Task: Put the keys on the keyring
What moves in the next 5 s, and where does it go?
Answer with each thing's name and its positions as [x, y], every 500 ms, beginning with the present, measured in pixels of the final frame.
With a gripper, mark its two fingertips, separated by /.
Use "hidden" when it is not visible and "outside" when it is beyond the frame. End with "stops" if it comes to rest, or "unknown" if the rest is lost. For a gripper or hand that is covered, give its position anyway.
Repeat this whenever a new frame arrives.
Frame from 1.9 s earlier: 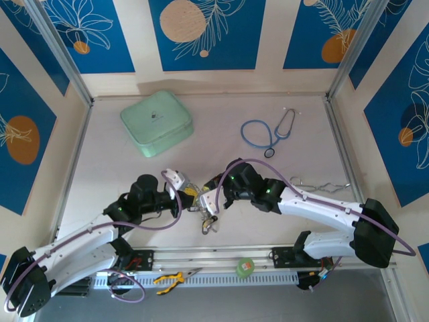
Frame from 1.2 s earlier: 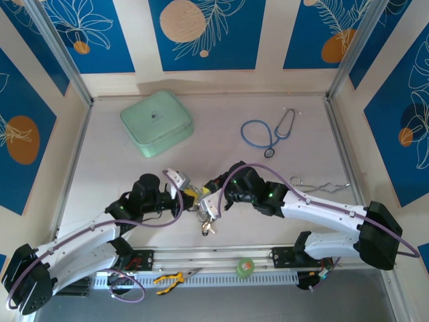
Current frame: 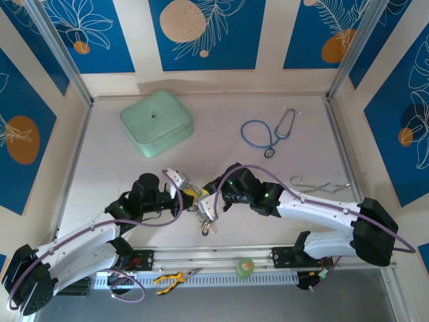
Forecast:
robot's right gripper: [204, 191]/[204, 191] [204, 194]/[204, 194] [203, 187]/[202, 187] [203, 189]/[203, 189] [203, 190]/[203, 190] [203, 191]/[203, 191] [204, 195]/[204, 195] [204, 196]/[204, 195] [215, 191]/[215, 184] [209, 192]/[209, 186] [203, 195]/[202, 189]

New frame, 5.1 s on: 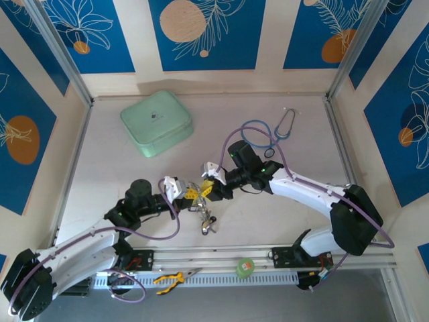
robot's right gripper: [202, 195]/[202, 190] [202, 194]/[202, 194] [203, 192]/[203, 192] [204, 195]/[204, 194] [205, 196]/[205, 195] [203, 196]/[203, 196] [202, 195]/[202, 194] [213, 193]/[214, 184] [211, 190]/[212, 182] [209, 191]/[209, 191] [215, 186]/[216, 181]

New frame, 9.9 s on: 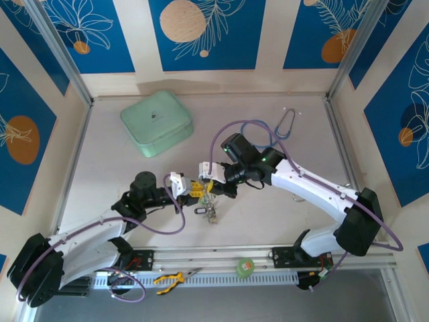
robot's right gripper: [209, 190]/[209, 190] [209, 190]/[209, 184] [210, 192]/[210, 185] [210, 189]/[210, 187] [209, 194]/[209, 190] [212, 188]/[212, 182] [208, 191]/[208, 189] [210, 188]/[210, 188] [208, 190]/[208, 190] [216, 186]/[216, 179] [216, 189]/[217, 182]

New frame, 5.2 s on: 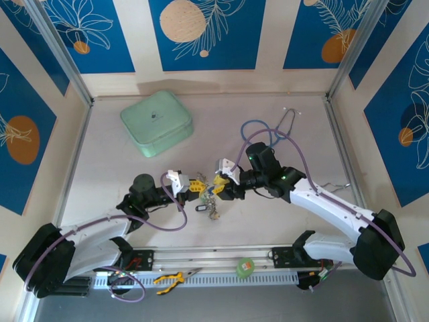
robot's right gripper: [213, 192]/[214, 183] [212, 190]/[212, 187] [211, 193]/[211, 186] [213, 188]/[213, 183] [209, 190]/[209, 186] [209, 189]/[209, 189] [211, 190]/[211, 190] [208, 192]/[208, 191] [211, 189]/[212, 182] [210, 189]/[211, 184] [208, 190]/[208, 188]

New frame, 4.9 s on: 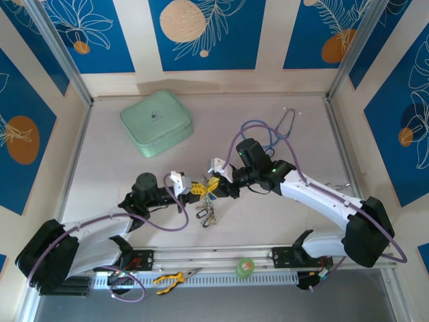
robot's right gripper: [209, 191]/[209, 187] [210, 190]/[210, 190] [209, 190]/[209, 190] [213, 189]/[214, 180] [212, 198]/[214, 187] [213, 195]/[213, 194] [212, 195]/[212, 194] [214, 193]/[214, 185] [210, 192]/[210, 189] [211, 190]/[211, 190] [211, 193]/[211, 193]

